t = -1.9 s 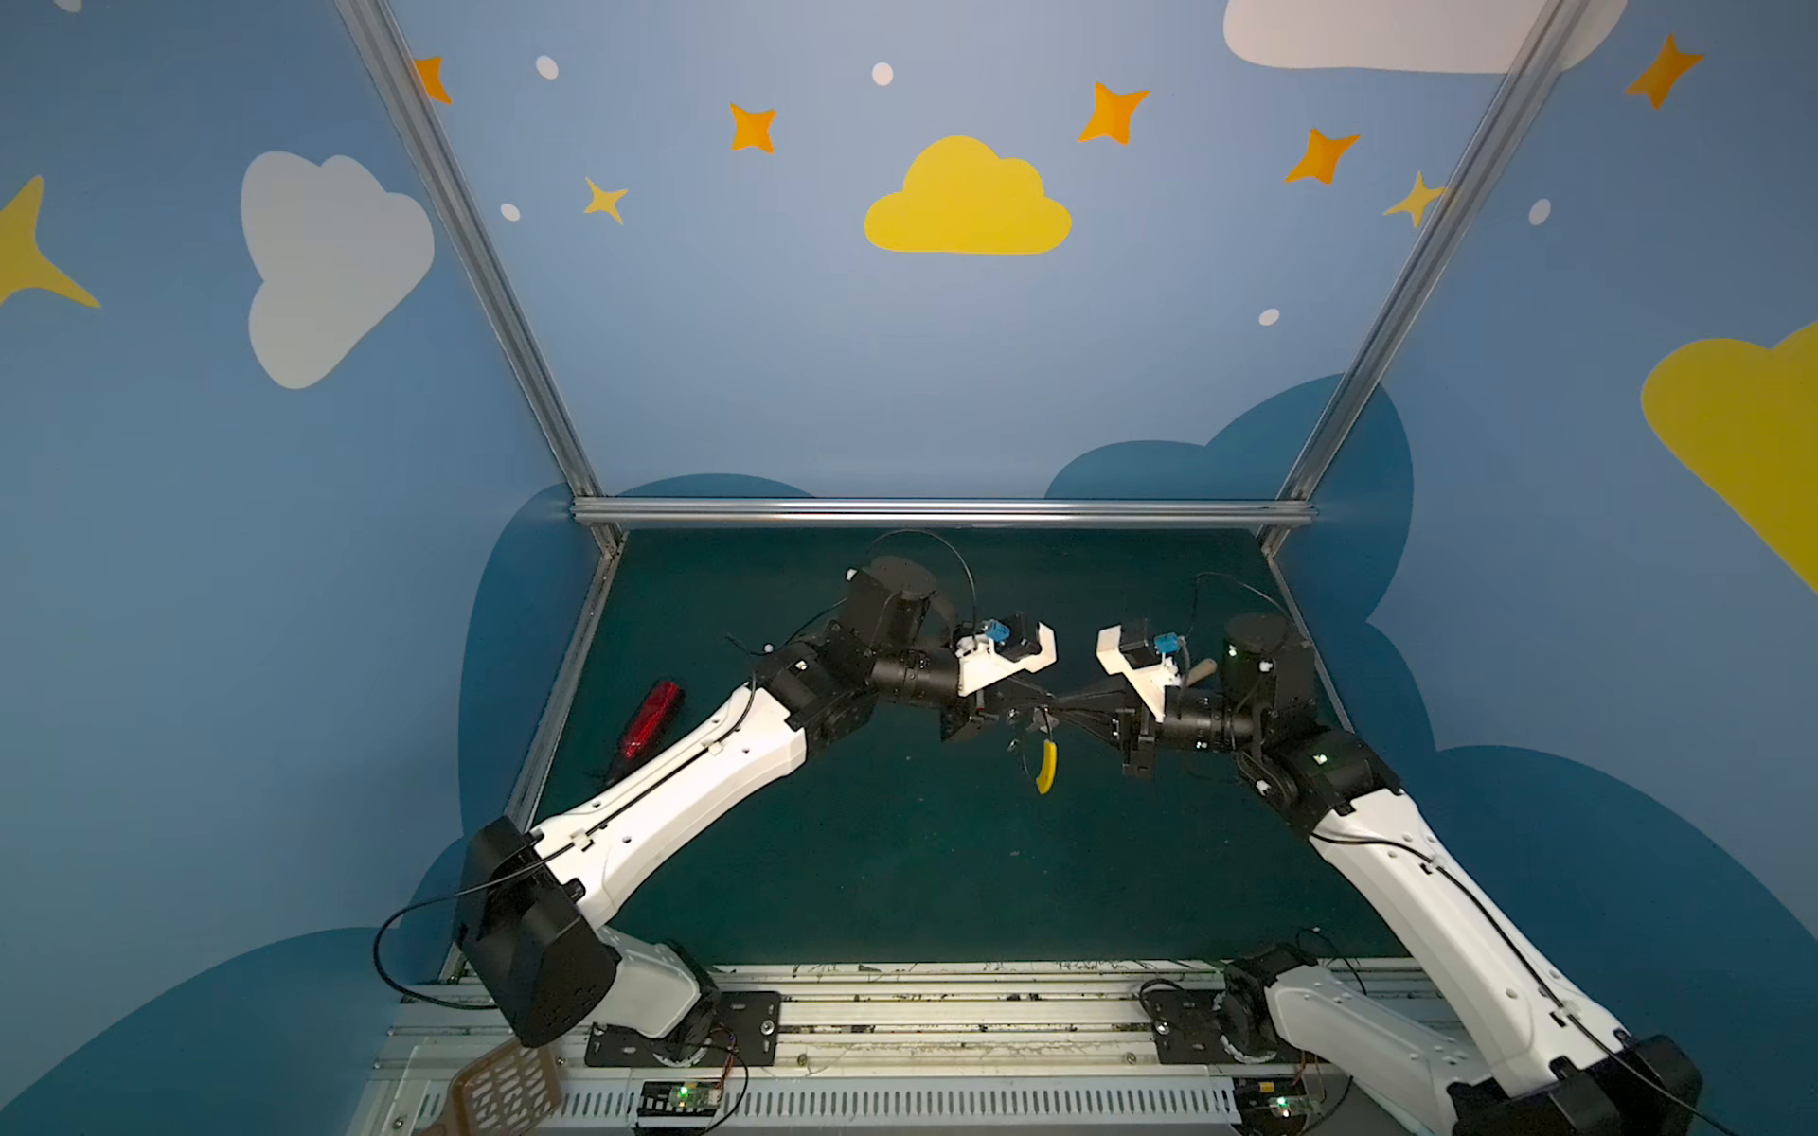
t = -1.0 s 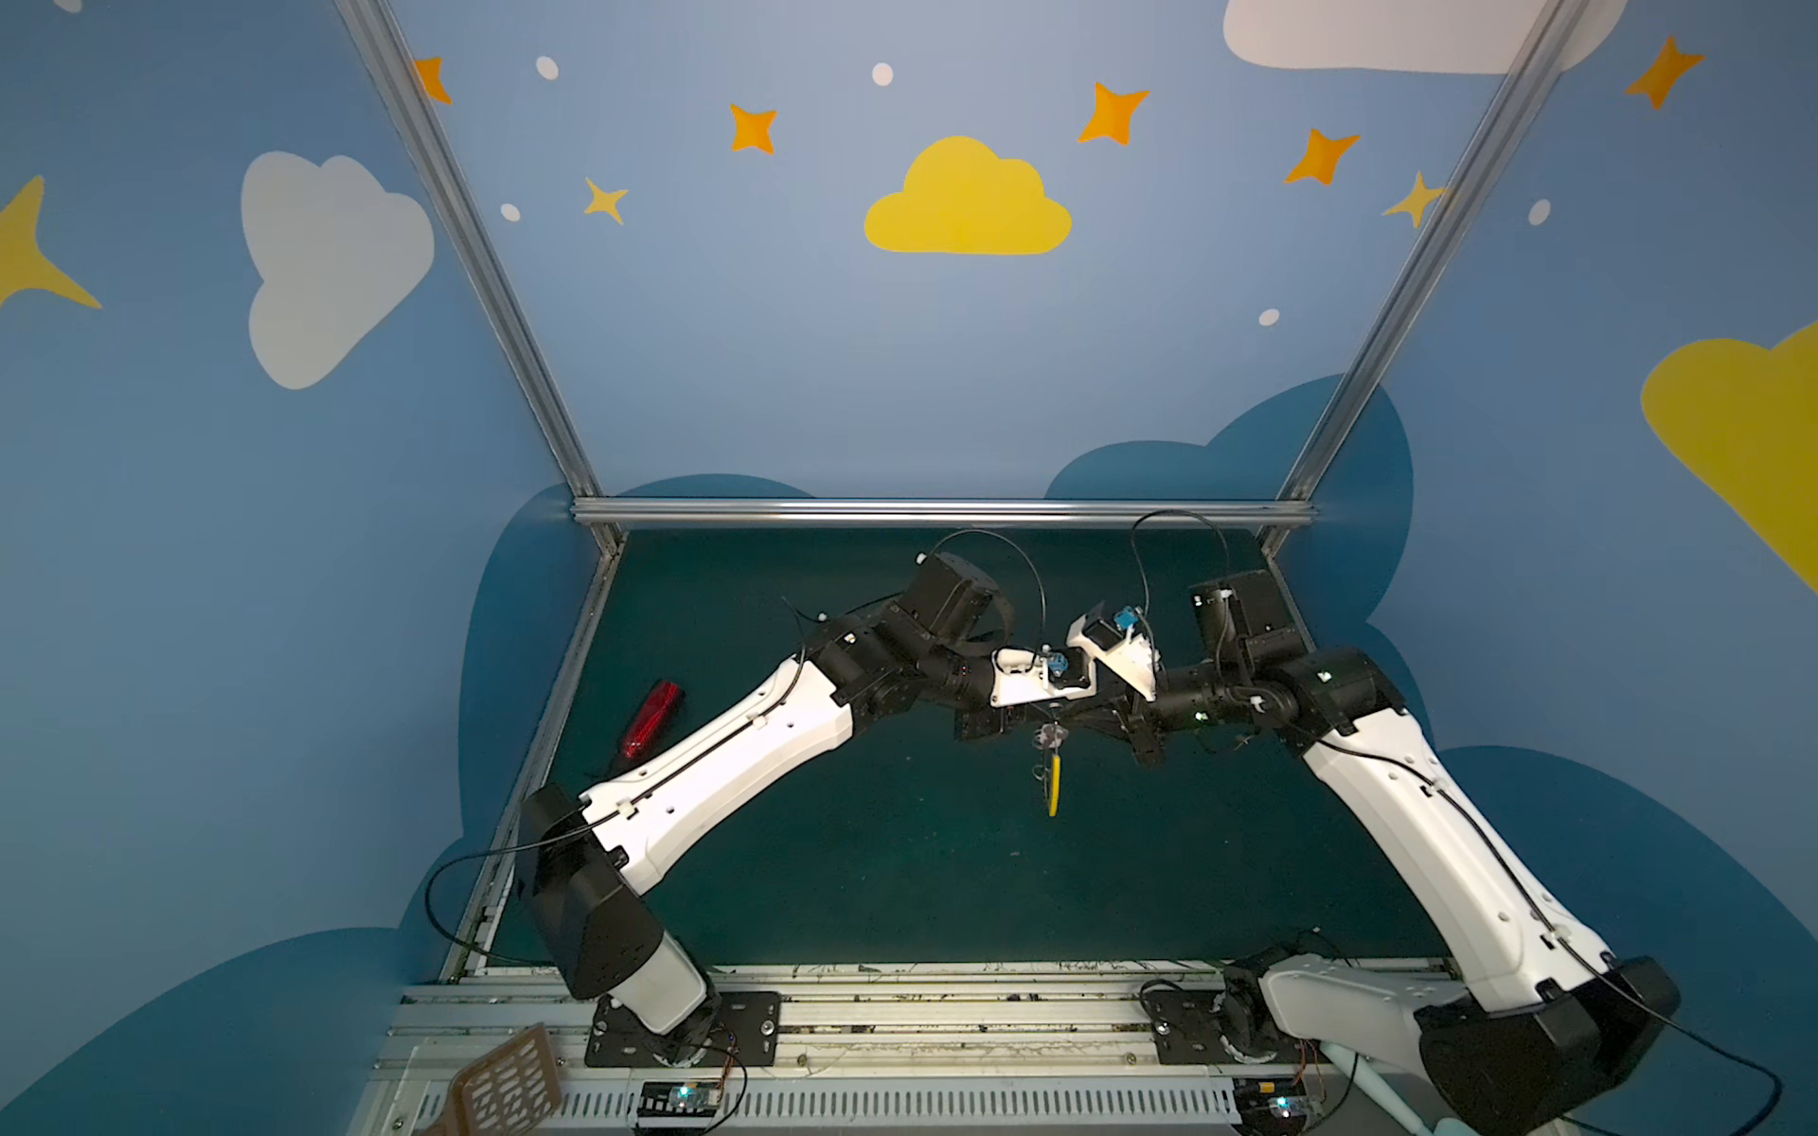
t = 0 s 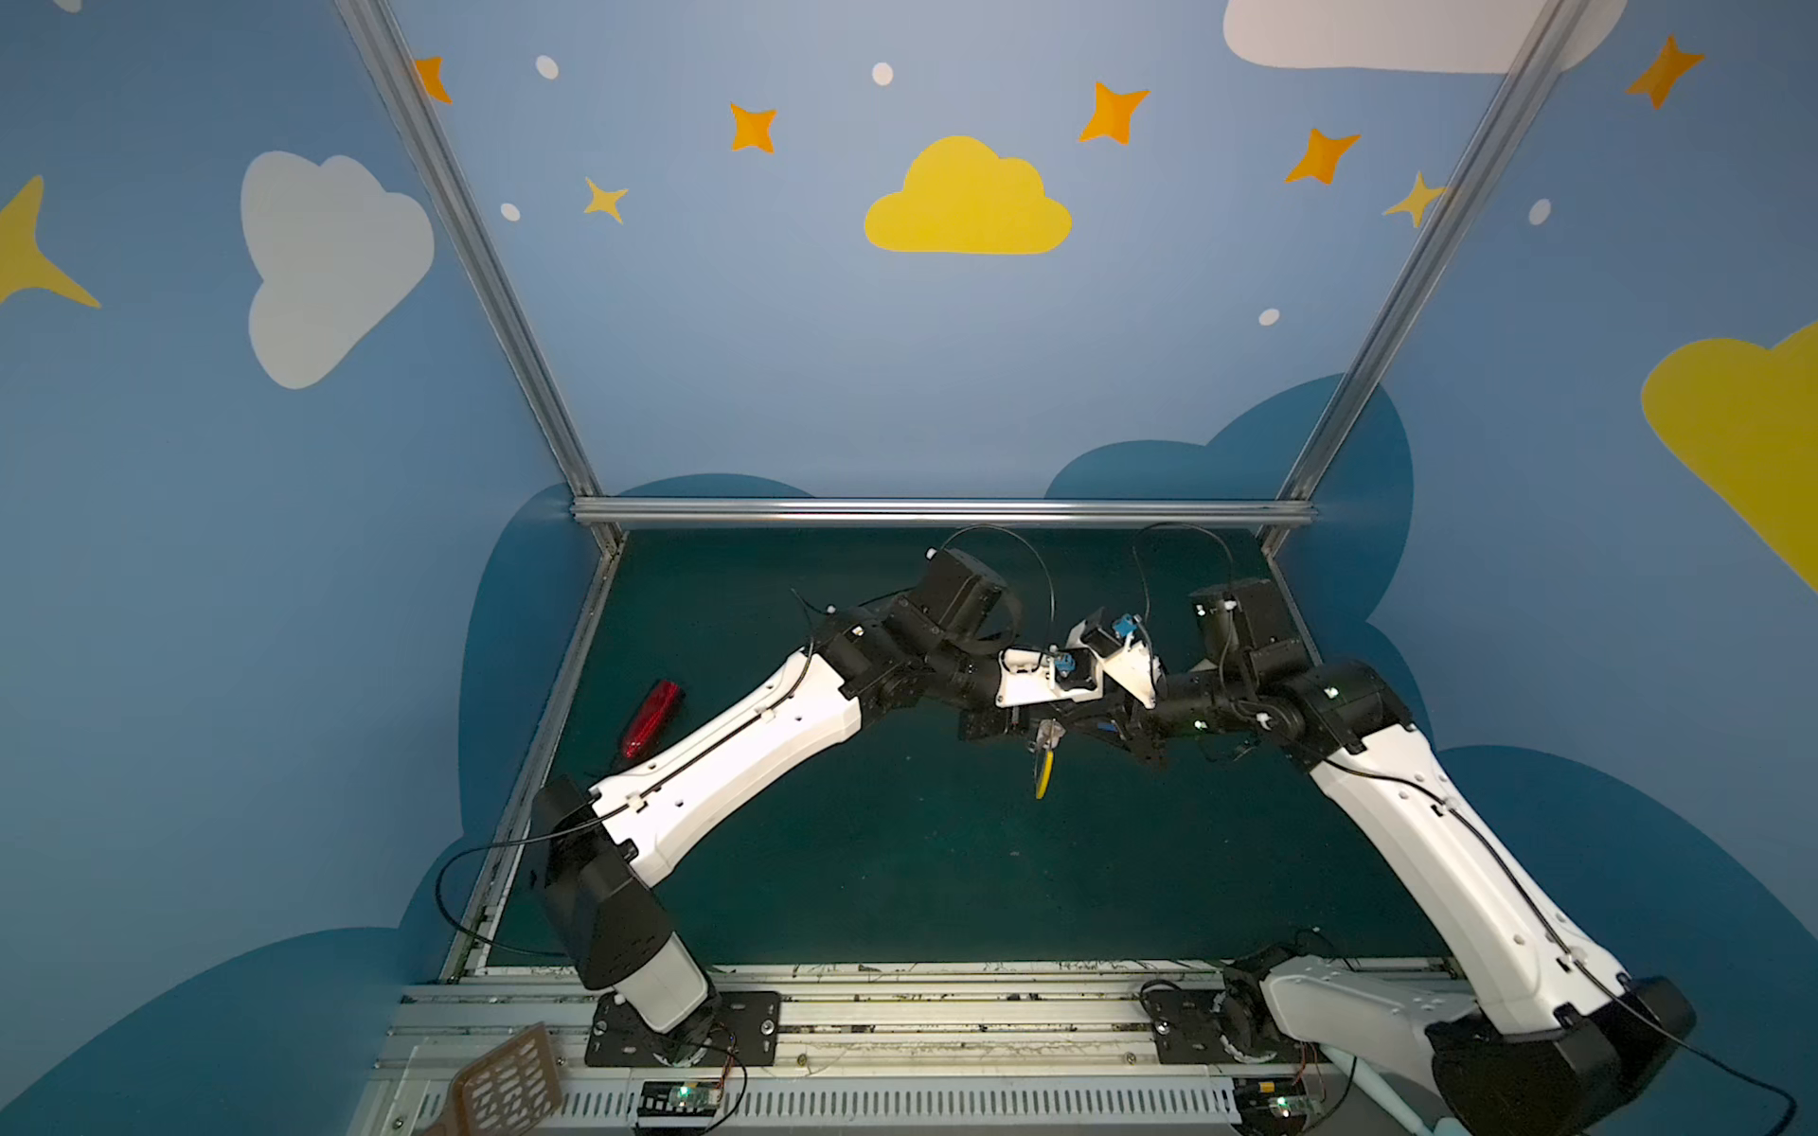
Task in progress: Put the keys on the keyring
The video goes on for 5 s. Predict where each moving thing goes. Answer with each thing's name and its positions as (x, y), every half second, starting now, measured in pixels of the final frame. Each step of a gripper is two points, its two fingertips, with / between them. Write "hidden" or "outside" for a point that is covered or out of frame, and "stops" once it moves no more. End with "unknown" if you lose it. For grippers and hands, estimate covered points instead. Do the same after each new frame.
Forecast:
large metal keyring with yellow sleeve: (1048, 755) (1028, 738) (1040, 755) (1038, 749) (1033, 745) (1019, 750) (983, 765) (949, 769) (935, 738) (969, 741) (980, 741)
silver key: (1045, 733) (1037, 716) (1040, 727) (1048, 722) (1055, 718) (1047, 714) (1008, 727) (976, 747) (1000, 738) (1032, 747) (1042, 750)
left gripper: (1057, 707)/(1057, 719) (1048, 696)/(1045, 707) (1048, 698)/(1045, 710) (1041, 695)/(1039, 707) (1032, 695)/(1029, 706) (1011, 703)/(1008, 714) (964, 716)/(955, 734) (909, 715)/(890, 743) (881, 704)/(866, 736) (883, 681)/(866, 708) (823, 692)/(815, 719)
right gripper: (1062, 713)/(1062, 724) (1068, 713)/(1071, 741) (1054, 702)/(1057, 724) (1056, 708)/(1057, 724) (1058, 712)/(1058, 723) (1049, 709)/(1049, 720) (1008, 719)/(1009, 730) (973, 735)/(978, 747) (1000, 736)/(1011, 747) (1017, 738)/(1035, 751) (1076, 718)/(1086, 741)

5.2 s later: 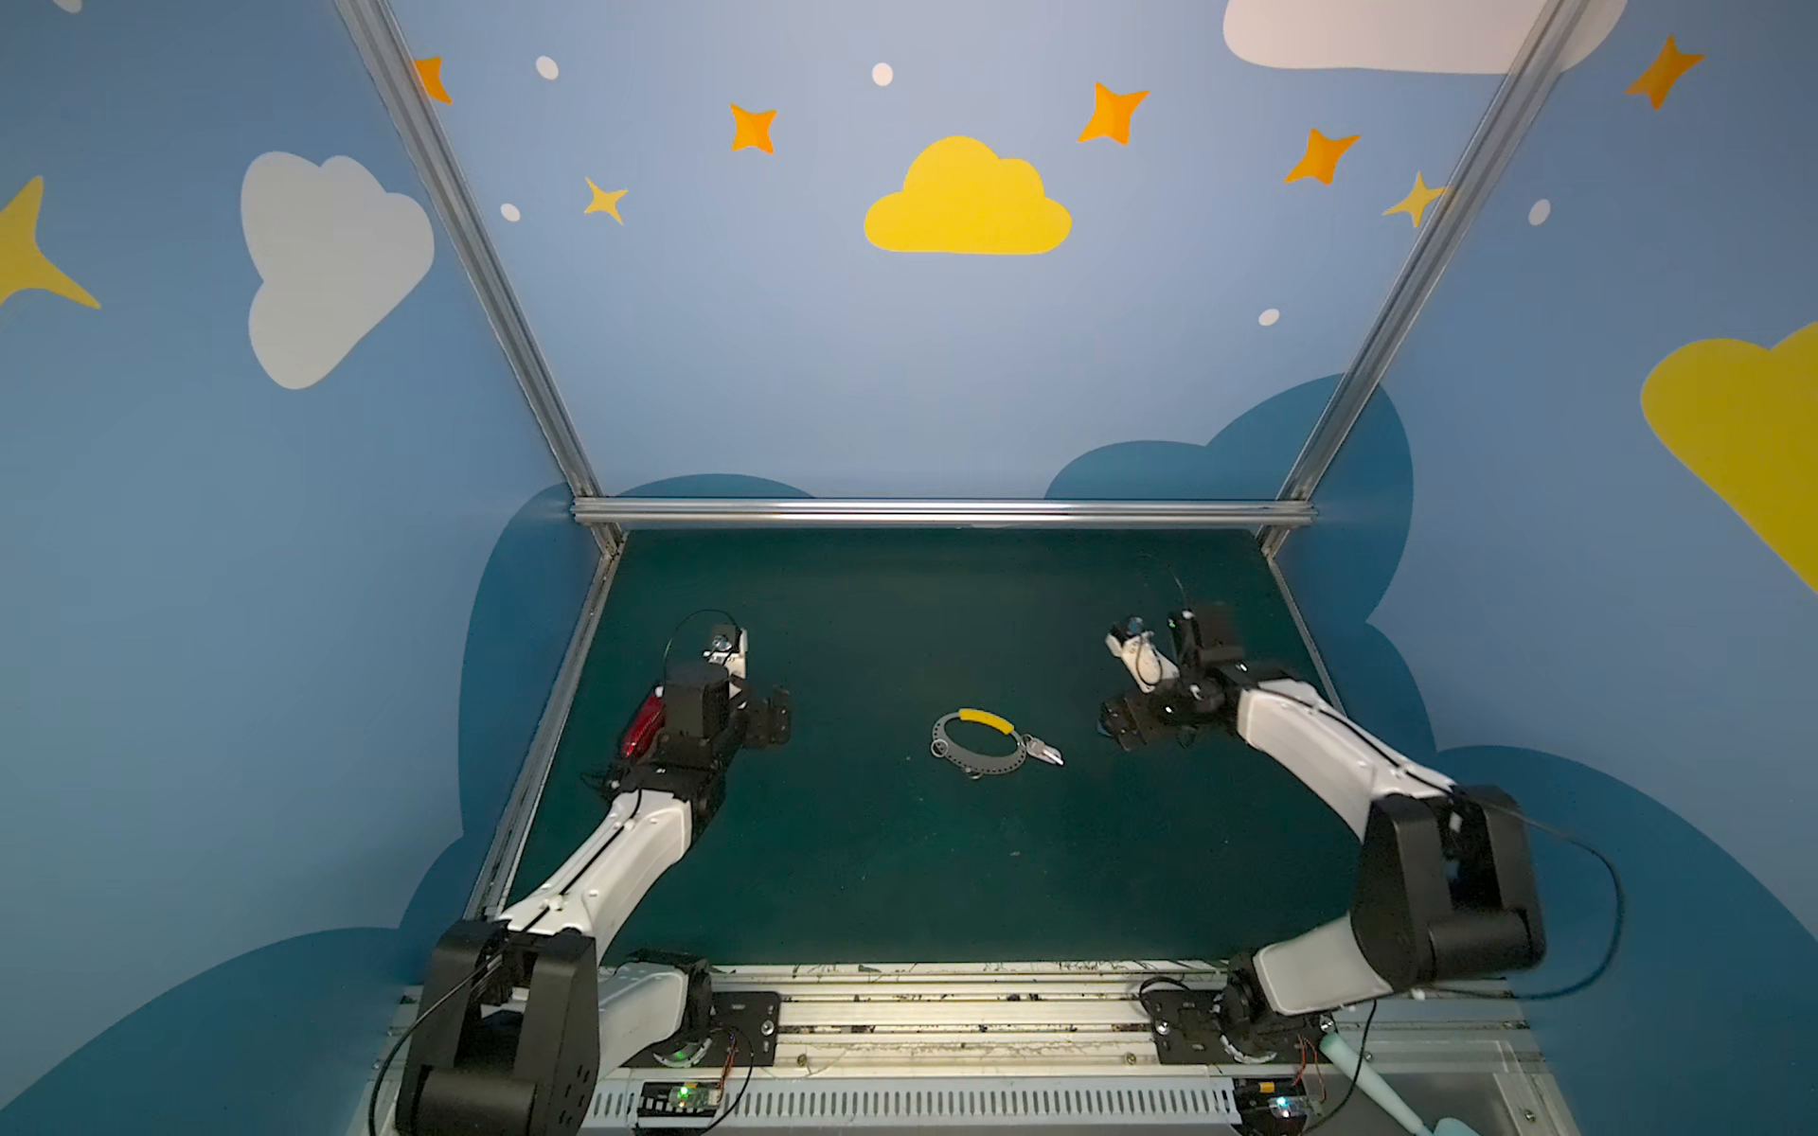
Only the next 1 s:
right gripper: (1102, 707)/(1108, 736) (1142, 710)/(1148, 738) (1134, 700)/(1139, 730)

